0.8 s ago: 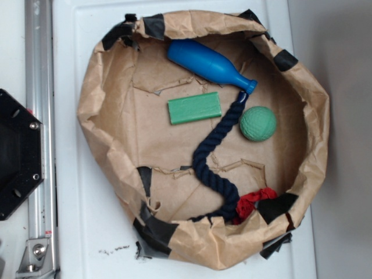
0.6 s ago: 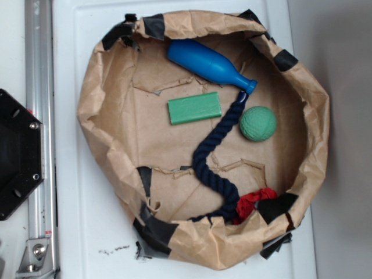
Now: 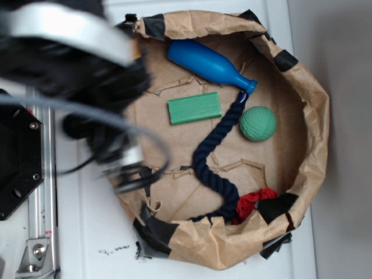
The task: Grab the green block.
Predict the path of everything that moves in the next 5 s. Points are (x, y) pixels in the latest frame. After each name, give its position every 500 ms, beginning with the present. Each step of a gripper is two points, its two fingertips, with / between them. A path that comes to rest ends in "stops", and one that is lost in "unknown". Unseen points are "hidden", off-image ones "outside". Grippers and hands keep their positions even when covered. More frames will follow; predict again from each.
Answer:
green block: (195, 108) (195, 108) (195, 108) (195, 108) (195, 109) (196, 109) (198, 110) (202, 113) (204, 114) (204, 117) (206, 119)
green dimpled ball: (258, 124) (258, 124) (258, 124) (259, 122) (261, 118) (263, 116) (263, 116) (263, 116) (263, 116) hidden hidden
dark blue rope: (216, 166) (216, 166) (216, 166) (218, 167) (222, 167) stops
robot's right gripper: (111, 86)/(125, 155) (181, 80)/(199, 133) (184, 96)/(192, 146) (194, 96)/(199, 144) (214, 90)/(219, 138) (219, 85)/(222, 123) (213, 91)/(216, 127) (230, 89)/(237, 137) (230, 92)/(237, 143) (233, 96)/(240, 147) (235, 98)/(242, 149)

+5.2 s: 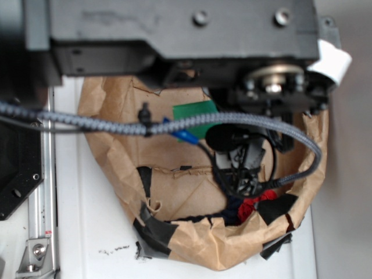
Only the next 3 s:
green block: (207, 119) (206, 120) (203, 120) (195, 122) (185, 125) (180, 125) (182, 123)
robot's right gripper: (235, 98)/(242, 149) (233, 100)/(239, 150) (229, 99)/(236, 150) (221, 101)/(228, 152) (211, 104)/(218, 157) (207, 102)/(214, 156) (210, 100)/(217, 153)

